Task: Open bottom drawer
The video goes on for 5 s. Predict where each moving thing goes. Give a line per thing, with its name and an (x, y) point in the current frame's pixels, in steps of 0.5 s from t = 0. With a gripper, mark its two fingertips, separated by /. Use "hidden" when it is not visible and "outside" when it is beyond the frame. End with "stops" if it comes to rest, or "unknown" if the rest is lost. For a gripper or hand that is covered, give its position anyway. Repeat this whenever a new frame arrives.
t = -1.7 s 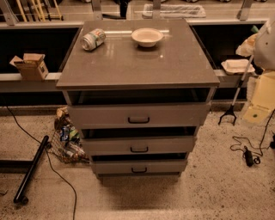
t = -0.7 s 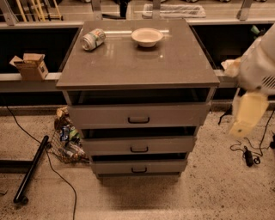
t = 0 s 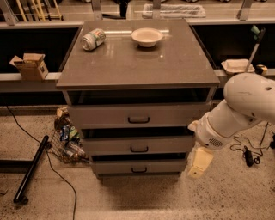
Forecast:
robot gripper with yellow fingers: (189, 128)/(191, 178) (186, 129)/(188, 178) (176, 131)/(181, 178) (170, 141)/(177, 183) (167, 146)/(176, 186) (167, 151)/(177, 189) (167, 158)/(178, 194) (166, 162)/(177, 196) (165, 163)/(176, 196) (164, 163)/(174, 194) (164, 162)/(173, 194)

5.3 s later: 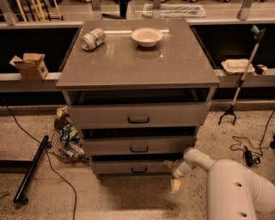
gray drawer with black handle: (139, 164) (139, 164) (139, 164) (139, 164) (139, 164) (139, 164) (139, 164) (139, 165) (139, 168) (139, 171) (139, 171)
robot gripper with yellow fingers: (164, 162)/(173, 193) (163, 159)/(173, 191) (162, 156)/(173, 188) (163, 155)/(173, 186) (165, 156)/(173, 184) (164, 157)/(173, 187) (168, 159)/(173, 187) (169, 160)/(171, 181) (168, 164)/(170, 175) (169, 166)/(171, 182) (169, 158)/(174, 189)

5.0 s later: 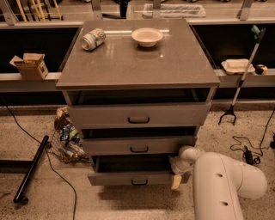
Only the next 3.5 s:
gray drawer with black handle: (139, 171) (139, 171) (139, 171) (139, 177) (139, 181) (139, 183) stops
robot gripper with yellow fingers: (169, 158)/(174, 189) (168, 165)/(174, 196) (167, 171)/(174, 202) (168, 180)/(172, 199) (169, 187)/(172, 201) (170, 191)/(173, 205) (170, 191)/(173, 205) (175, 186)/(179, 214)

